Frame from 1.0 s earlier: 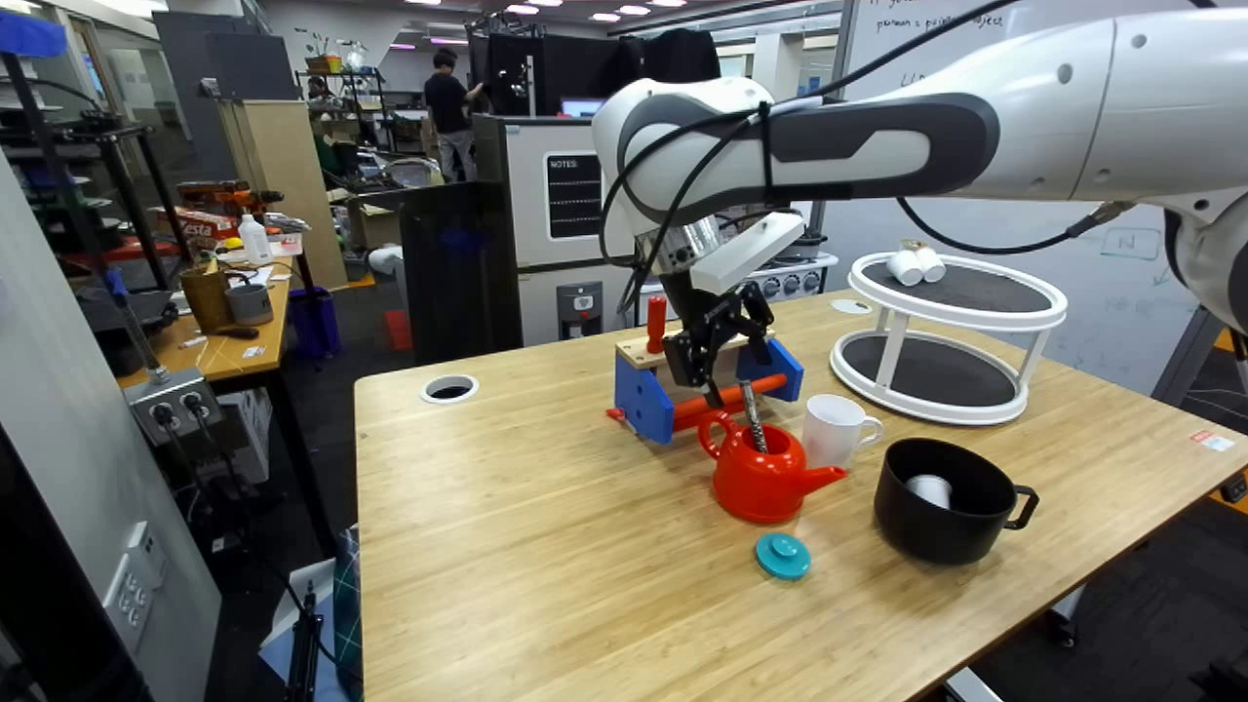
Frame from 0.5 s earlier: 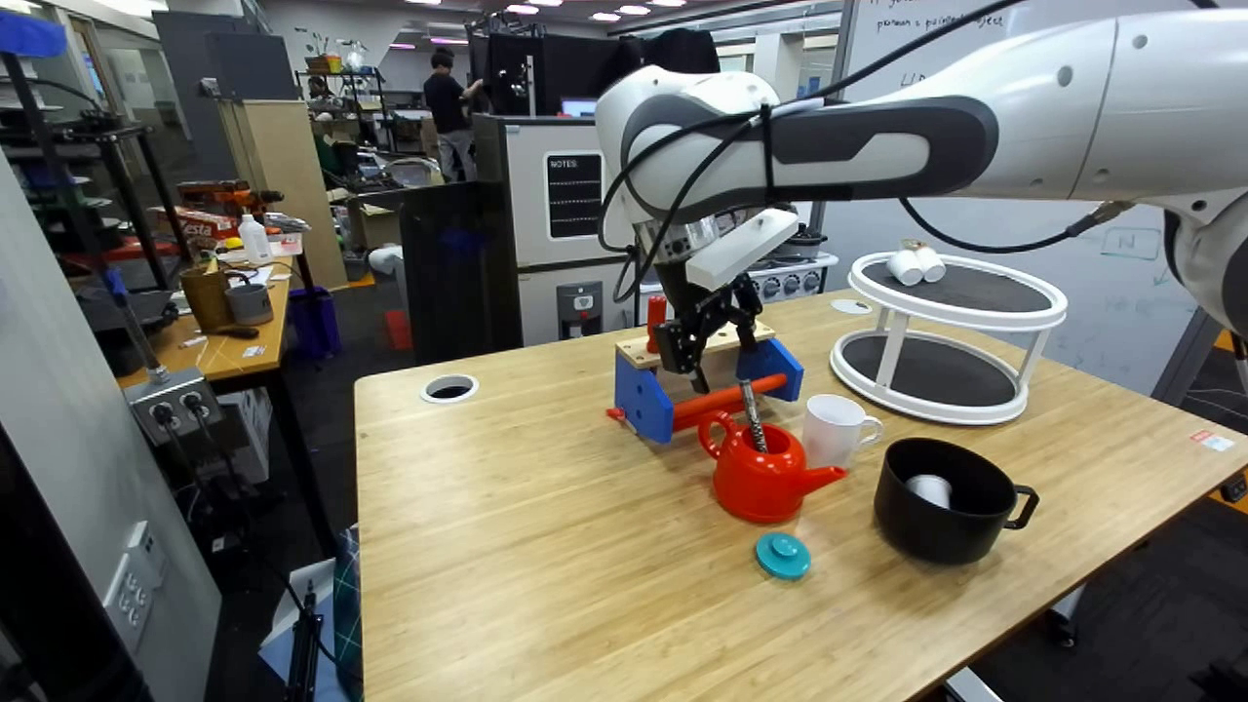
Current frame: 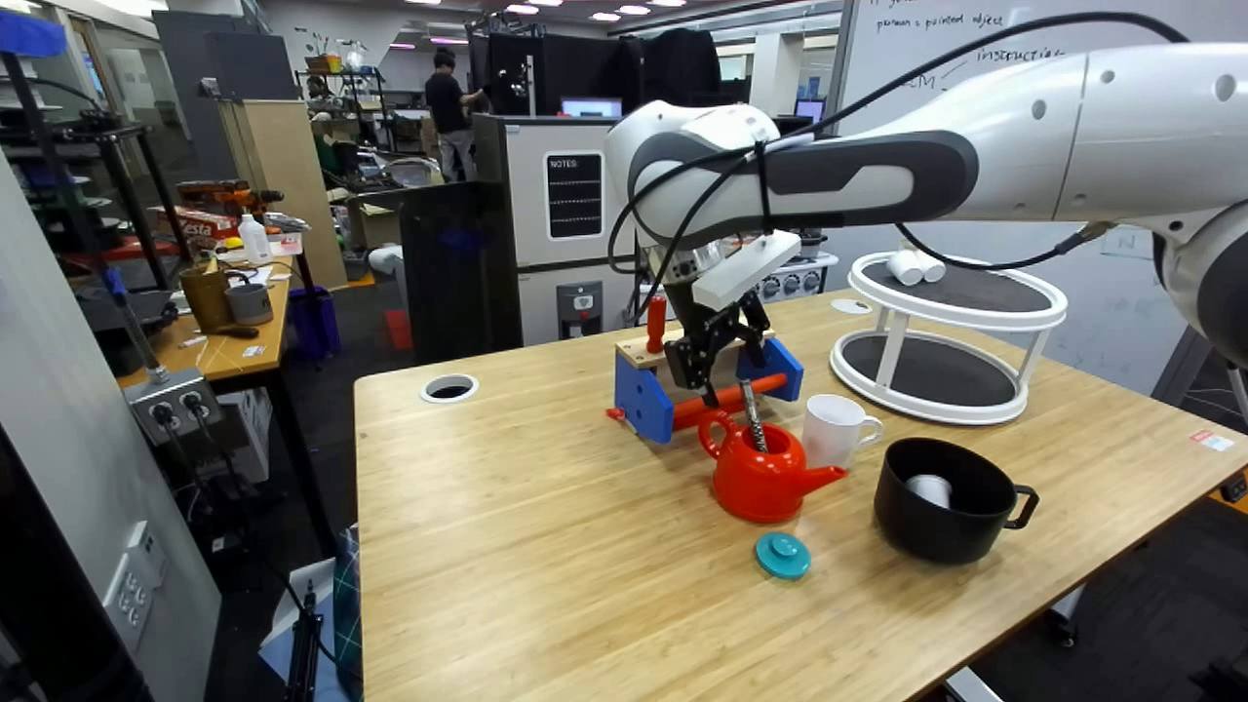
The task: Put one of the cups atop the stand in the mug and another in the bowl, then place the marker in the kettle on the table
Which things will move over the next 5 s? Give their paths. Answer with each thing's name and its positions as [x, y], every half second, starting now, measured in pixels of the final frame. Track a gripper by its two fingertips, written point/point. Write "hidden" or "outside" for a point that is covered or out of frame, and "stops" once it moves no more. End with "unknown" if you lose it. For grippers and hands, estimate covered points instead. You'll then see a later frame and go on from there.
marker with blue cap: [761, 441] [761, 441] [761, 441] [761, 441] [763, 441] [788, 434] [792, 429] [791, 426] [778, 415] [778, 410] [775, 384]
red kettle: [762, 474] [762, 474] [762, 474] [762, 474] [762, 474] [784, 470] [792, 464] [792, 465] [796, 476] stops
gripper: [758, 371]/[715, 407] [756, 373]/[713, 409] [758, 380]/[715, 417] [768, 381]/[725, 419] [772, 390]/[740, 418] [768, 404]/[759, 412] [771, 405]/[763, 411] [767, 401]/[760, 408] [756, 388]/[748, 396] [753, 385]/[746, 393] [751, 351]/[743, 360]

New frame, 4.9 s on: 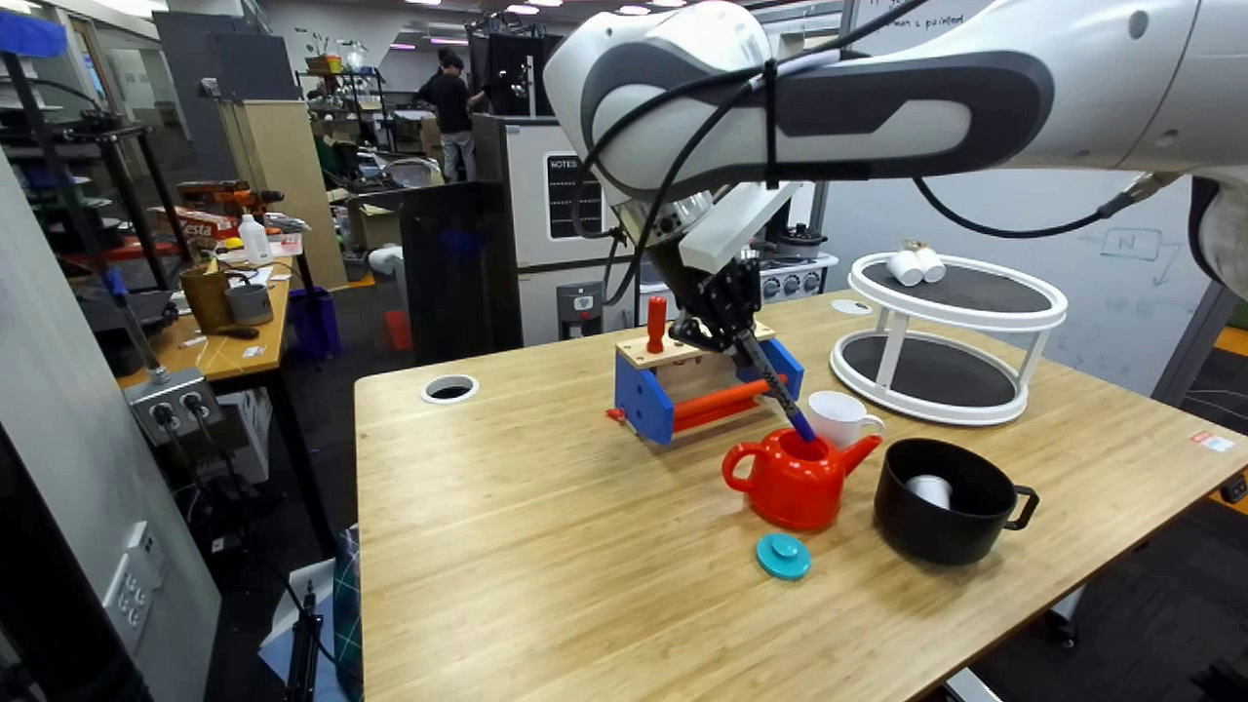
marker with blue cap: [776, 386] [763, 375] [712, 406] [719, 446] [726, 487] [729, 509] [738, 526] [765, 540] [803, 551] [840, 561] [817, 601]
gripper: [752, 356]/[745, 365] [737, 343]/[730, 353] [681, 376]/[676, 388] [689, 413]/[686, 425] [698, 472]/[696, 484] [694, 484]/[691, 498] [703, 504]/[701, 518] [709, 513]/[707, 527] [770, 531]/[769, 545] [791, 536]/[790, 550] [793, 517]/[784, 563]

